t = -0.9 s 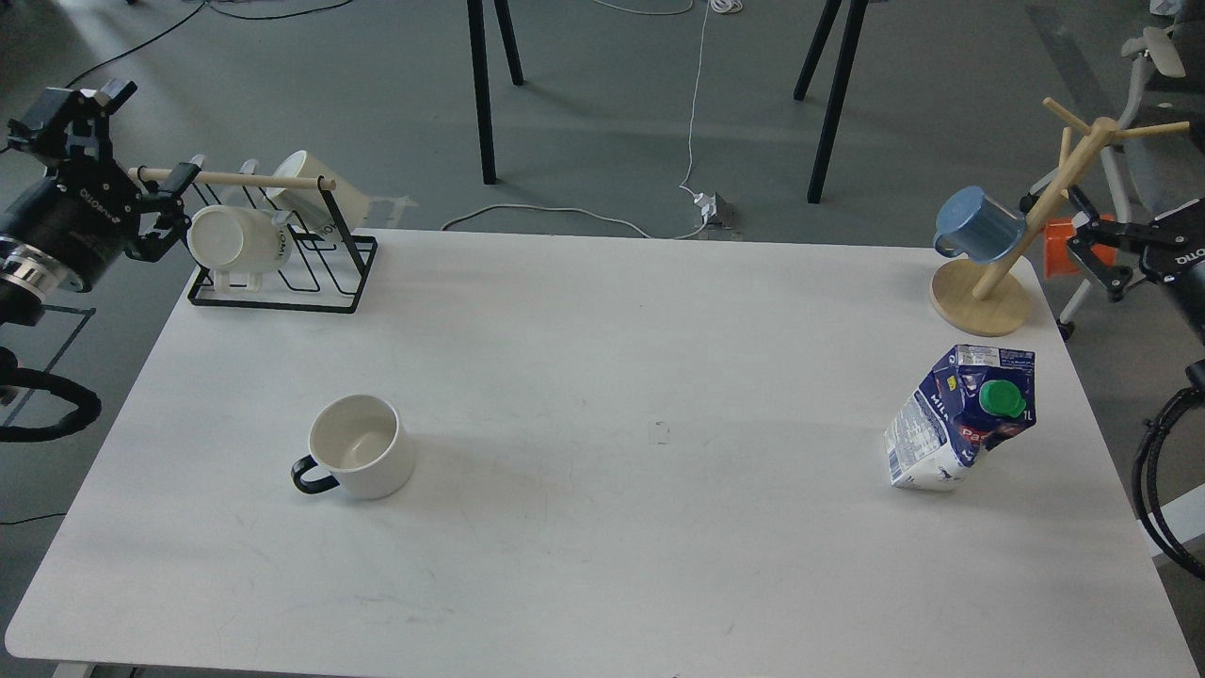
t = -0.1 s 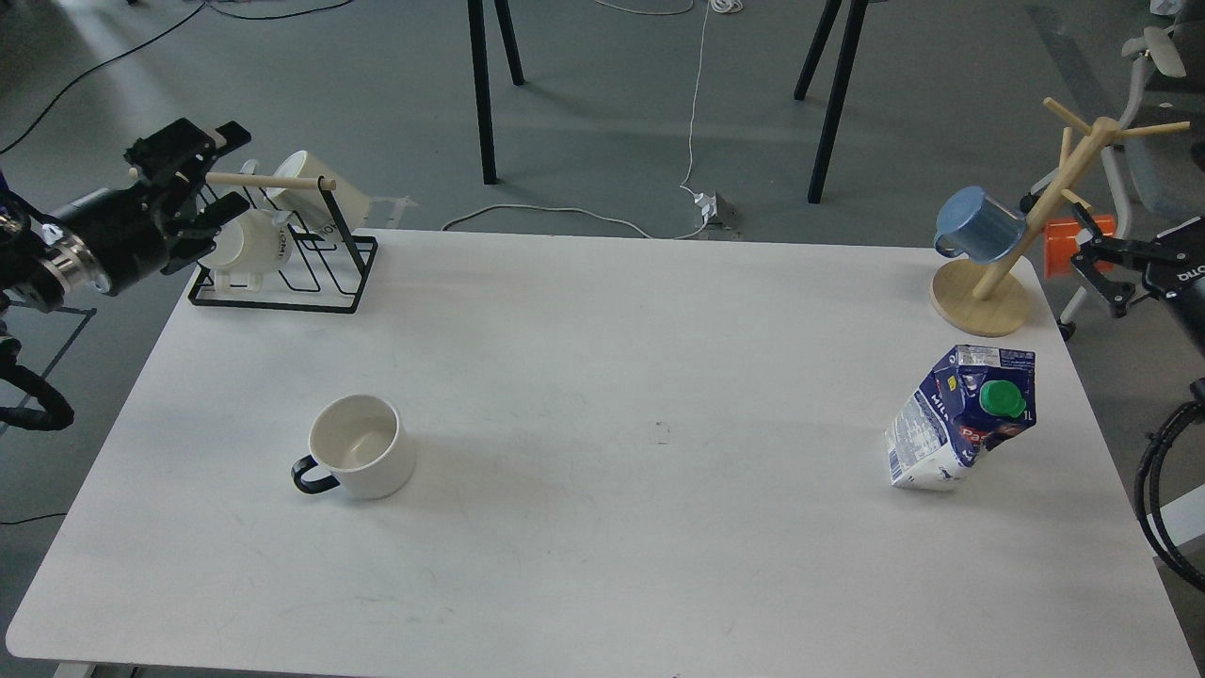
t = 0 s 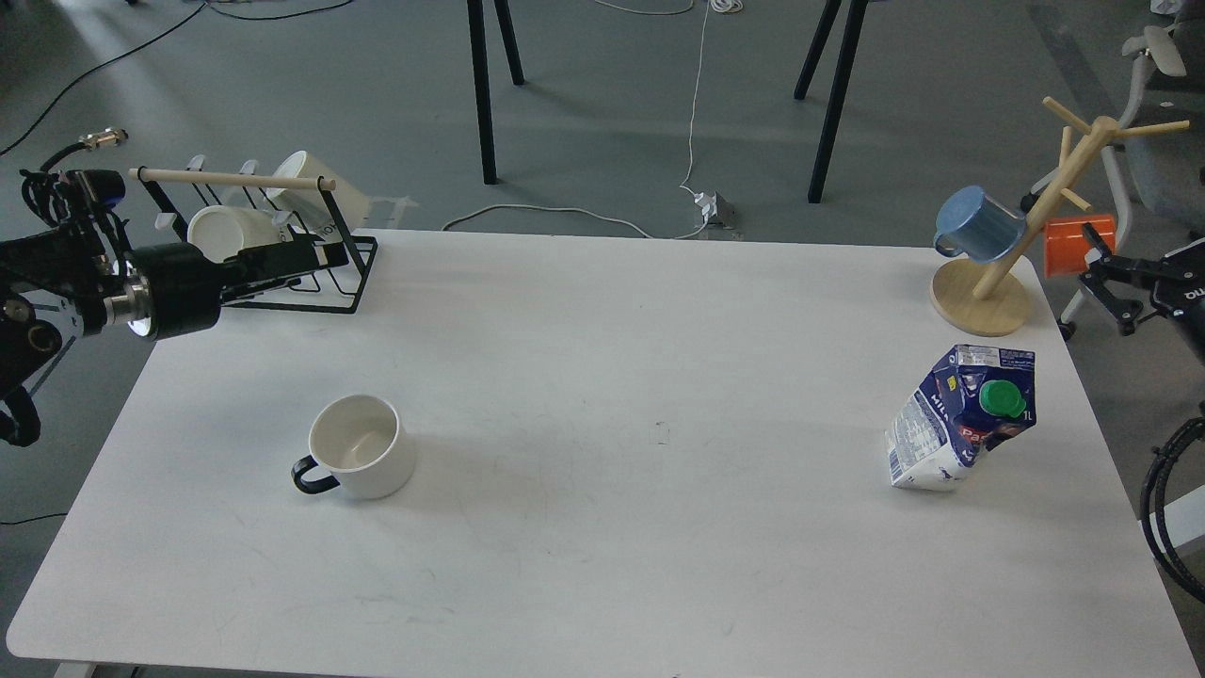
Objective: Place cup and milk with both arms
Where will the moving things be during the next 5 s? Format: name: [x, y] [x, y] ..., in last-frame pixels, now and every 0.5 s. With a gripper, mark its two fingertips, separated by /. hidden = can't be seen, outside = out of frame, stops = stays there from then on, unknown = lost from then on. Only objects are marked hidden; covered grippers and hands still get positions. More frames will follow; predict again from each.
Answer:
white mug with black handle: [360, 446] [360, 446] [360, 446] [367, 446] [415, 419] [566, 375] [608, 413] [648, 448] [664, 443] stops
robot's left gripper: [328, 249]/[284, 272] [373, 394]/[321, 375] [354, 409]/[302, 391] [358, 425]/[344, 419] [359, 388]/[359, 388] [575, 320]/[575, 320] [621, 394]/[621, 393] [629, 409]/[621, 404] [632, 409]/[619, 401] [632, 342]/[588, 337] [360, 122]/[383, 191]
robot's right gripper: [1196, 169]/[1086, 220] outside/[1103, 246] outside/[1102, 261] outside/[1107, 267] outside/[1111, 278] outside/[1131, 286] outside/[1132, 286] outside/[1133, 289] outside/[1133, 299] outside/[1159, 322] [1140, 443]/[1050, 474]

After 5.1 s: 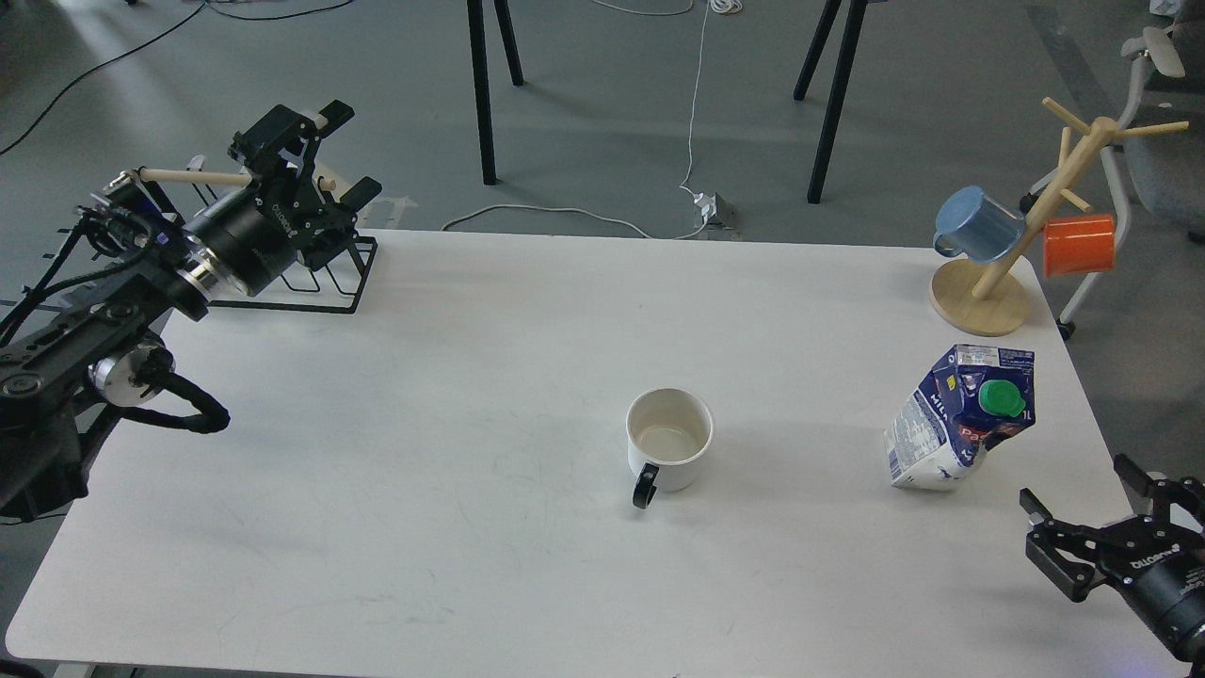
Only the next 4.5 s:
blue and white milk carton with green cap: [960, 416] [960, 416] [960, 416] [958, 414] [938, 416] [873, 421] [811, 426] [804, 431] stops
robot's left gripper: [341, 130]/[366, 200] [340, 148]/[364, 216] [338, 180]/[361, 246] [336, 190]/[358, 255] [335, 196]/[358, 261] [335, 206]/[356, 271] [335, 212]/[356, 277] stops
robot's right gripper: [1091, 471]/[1006, 500] [1027, 466]/[946, 491] [998, 430]/[919, 449] [957, 416]/[917, 422] [953, 422]/[933, 425] [857, 424]/[838, 428] [825, 431]/[807, 436] [832, 433]/[791, 445] [857, 455]/[785, 479] [1070, 448]/[982, 476]

